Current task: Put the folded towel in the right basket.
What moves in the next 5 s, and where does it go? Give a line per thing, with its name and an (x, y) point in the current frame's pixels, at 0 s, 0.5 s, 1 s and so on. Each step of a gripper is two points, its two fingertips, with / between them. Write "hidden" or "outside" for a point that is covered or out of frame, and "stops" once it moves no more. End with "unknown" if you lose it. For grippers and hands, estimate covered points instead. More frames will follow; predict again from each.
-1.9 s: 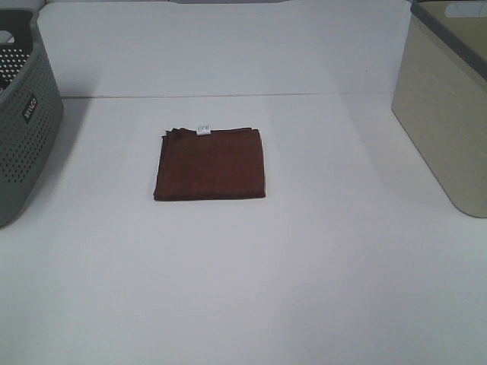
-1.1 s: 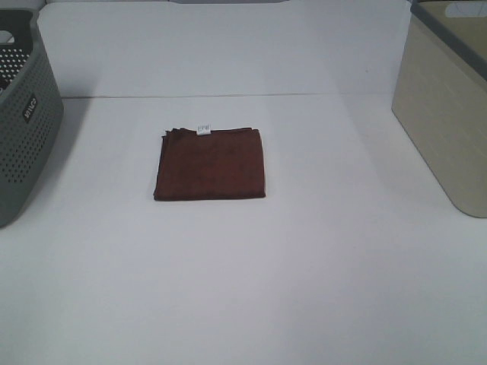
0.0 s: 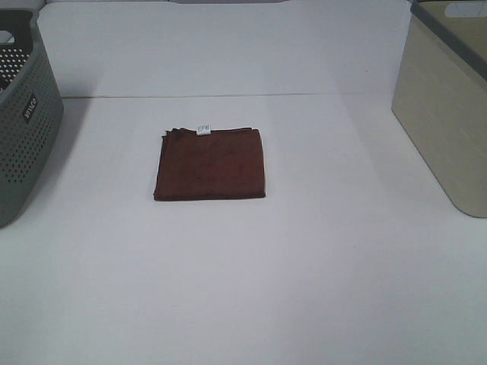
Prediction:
black robot gripper: outside outside outside outside outside outside outside (307, 117)/(345, 127) (282, 135)/(317, 150) (266, 148)/(299, 165) (246, 149)/(274, 164)

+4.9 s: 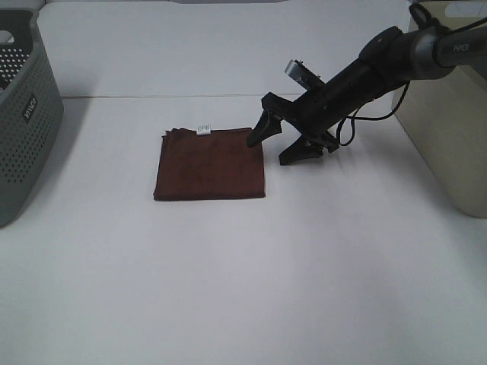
folded brown towel: (211, 164) (198, 165) (188, 164) (220, 133) (324, 55) (424, 6) (462, 16) (478, 41) hidden hidden hidden
black robot gripper: (250, 145)/(282, 163) (235, 158)/(252, 166) (222, 160)/(228, 161) (241, 105)/(245, 106) (287, 36)/(290, 39) outside outside outside outside outside (395, 32)/(458, 28)

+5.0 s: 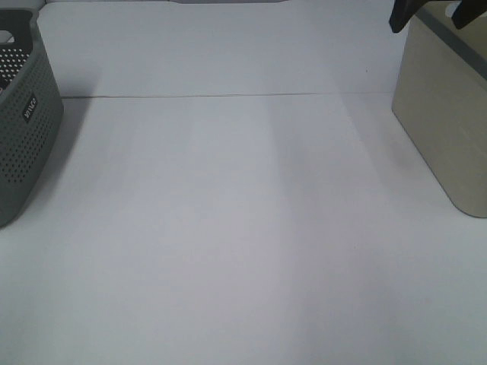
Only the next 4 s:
black robot gripper: (395, 32)/(458, 28) (398, 21)/(469, 12) outside outside outside outside outside outside outside

